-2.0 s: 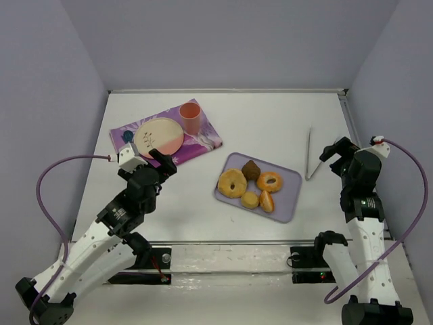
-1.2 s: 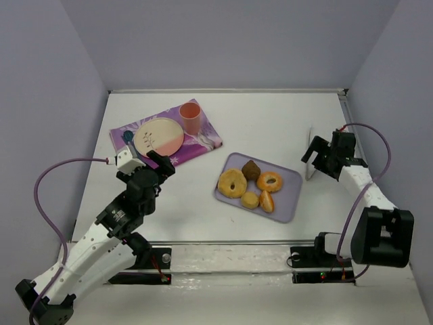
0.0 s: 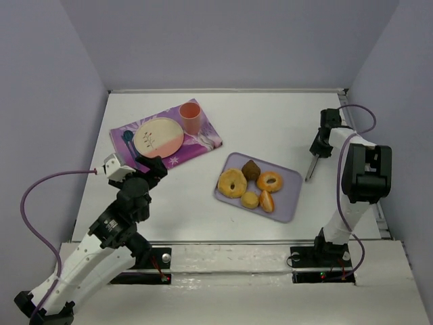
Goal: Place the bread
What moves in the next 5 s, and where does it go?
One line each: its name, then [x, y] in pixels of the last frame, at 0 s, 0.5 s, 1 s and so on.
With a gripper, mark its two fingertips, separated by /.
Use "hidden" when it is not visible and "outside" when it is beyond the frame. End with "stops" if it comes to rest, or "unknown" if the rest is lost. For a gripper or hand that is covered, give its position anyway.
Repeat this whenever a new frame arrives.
metal tongs: [317, 154] [296, 154] [292, 190] [290, 207] [287, 217] [286, 218] [284, 215] [280, 202] stops
robot's left gripper: [140, 170]/[158, 157] [147, 168]/[167, 156] [155, 167]/[176, 157] [156, 166]/[177, 156] [156, 166]/[177, 156] stops
robot's right gripper: [317, 154]/[322, 156] [291, 154]/[299, 155] [285, 189]/[295, 190] [285, 209]/[298, 210] [280, 221]/[294, 220] [281, 219]/[294, 219] [279, 219]/[290, 218] [277, 206]/[286, 205] [277, 210]/[286, 209] [274, 203]/[284, 202] [276, 204]/[285, 203]

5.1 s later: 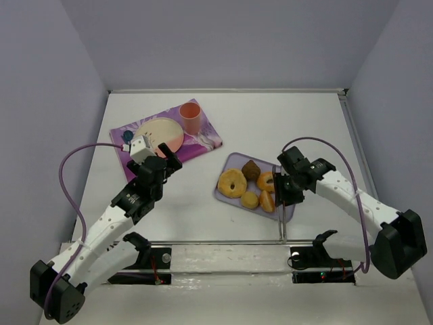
metal tongs: [280, 202] [279, 222] [278, 224] [276, 224] [274, 223] [273, 221] [267, 207] [223, 174] [175, 155] [176, 158] [176, 159]
oblong bread roll: [267, 201] [267, 201] [267, 201] [267, 201] [266, 199] [266, 195] [259, 178] [216, 145] [165, 131] [162, 140] [162, 144]
robot's left gripper: [153, 164]/[174, 154] [154, 164]/[174, 154] [153, 164]/[174, 154] [153, 164]/[173, 153] [152, 163]/[173, 153] [152, 163]/[173, 153] [152, 163]/[172, 153] [143, 166]/[163, 153] [134, 170]/[152, 155] stops
robot's right gripper: [276, 205]/[285, 204] [275, 227]/[285, 225] [273, 230]/[285, 228] [271, 230]/[284, 228] [267, 232]/[283, 229] [270, 231]/[277, 230] [268, 216]/[274, 214] [217, 181]/[222, 178] [176, 162]/[180, 159] [176, 164]/[182, 161] [174, 166]/[183, 161]

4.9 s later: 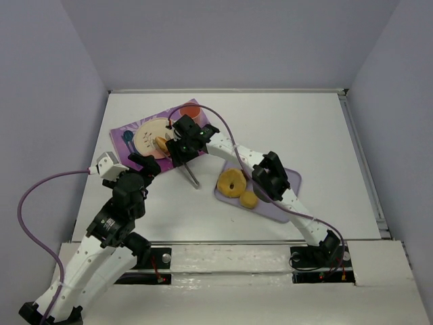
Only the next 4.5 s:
metal tongs: [176, 159] [175, 156] [172, 148] [171, 143] [172, 142] [204, 131] [270, 116] [316, 135] [315, 151] [313, 152]
robot's right gripper: [174, 166]/[184, 161] [174, 164]/[184, 159] [171, 152]/[180, 147] [171, 148]/[181, 143] [171, 148]/[181, 142] [186, 130]/[196, 125] [270, 115]/[280, 115] [312, 134]/[322, 138] [310, 151]/[321, 154] [312, 141]/[333, 148]

